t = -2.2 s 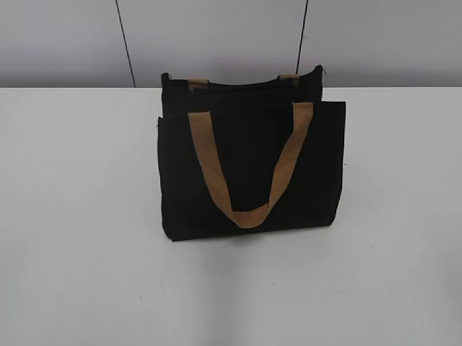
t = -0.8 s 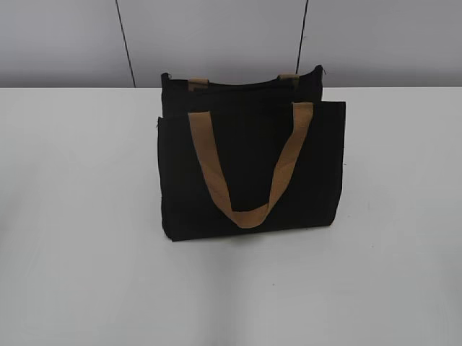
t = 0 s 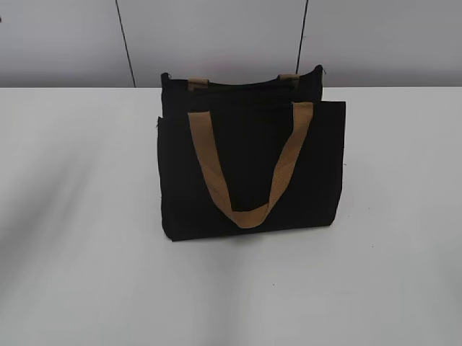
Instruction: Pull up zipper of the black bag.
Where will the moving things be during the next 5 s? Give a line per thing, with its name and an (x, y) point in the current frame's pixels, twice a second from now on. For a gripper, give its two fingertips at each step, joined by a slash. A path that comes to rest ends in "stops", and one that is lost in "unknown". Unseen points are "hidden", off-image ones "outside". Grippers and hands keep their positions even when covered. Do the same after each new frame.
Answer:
metal zipper pull with ring: hidden hidden hidden hidden hidden hidden hidden hidden (158, 106) (162, 99) (166, 90)
robot's left gripper: outside (28, 90)/(46, 91) (94, 135)/(110, 140) (137, 160)/(155, 173) (158, 164)/(172, 180) (167, 163)/(178, 176) (172, 166)/(173, 168) (152, 133)/(152, 133) (132, 68)/(133, 68) (146, 55)/(146, 55) (140, 36)/(140, 36)
robot's right gripper: outside outside outside outside outside outside outside outside outside outside (434, 196)/(461, 171)

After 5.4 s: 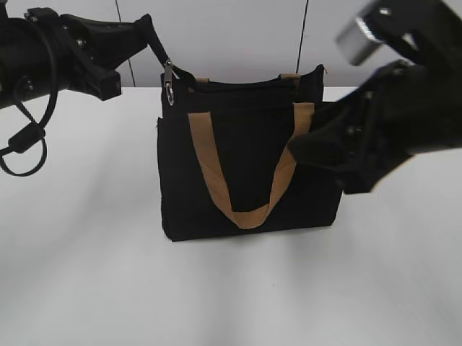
metal zipper pull with ring: (169, 84) (170, 84) (170, 82) (171, 79) (172, 77) (169, 80) (177, 81) (203, 84) (244, 85) (281, 82) (302, 82)
robot's left gripper: (140, 36)/(140, 36) (140, 36)/(140, 36) (140, 35)/(140, 35) (141, 34)/(141, 34) (141, 33)/(141, 33) (136, 49)/(136, 49) (113, 94)/(113, 94) (103, 107)/(103, 107) (98, 113)/(98, 113) stops
robot's right gripper: (298, 151)/(317, 127) (190, 116)/(207, 99) (174, 114)/(192, 100) (170, 116)/(188, 103) (170, 104)/(181, 98) (176, 100)/(176, 100) (185, 91)/(185, 91) (210, 91)/(210, 91) (253, 93)/(253, 93) (300, 81)/(300, 81) (313, 85)/(313, 85)

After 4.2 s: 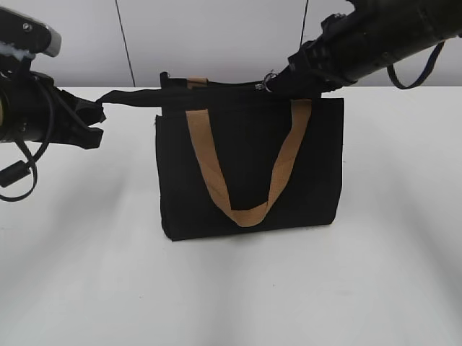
metal zipper pull with ring: (267, 84) (294, 80) (301, 86) (301, 94) stops
robot's left gripper: (97, 113)/(97, 113) (97, 113)/(97, 113) (95, 108)/(100, 110) (77, 127)/(106, 129) (11, 156)/(46, 155) outside outside outside stops
robot's right gripper: (275, 90)/(275, 90) (312, 84)/(312, 84) (314, 86)/(321, 85) (312, 87)/(331, 80) (348, 137)/(368, 126) (417, 193)/(442, 176) outside/(410, 163) outside stops

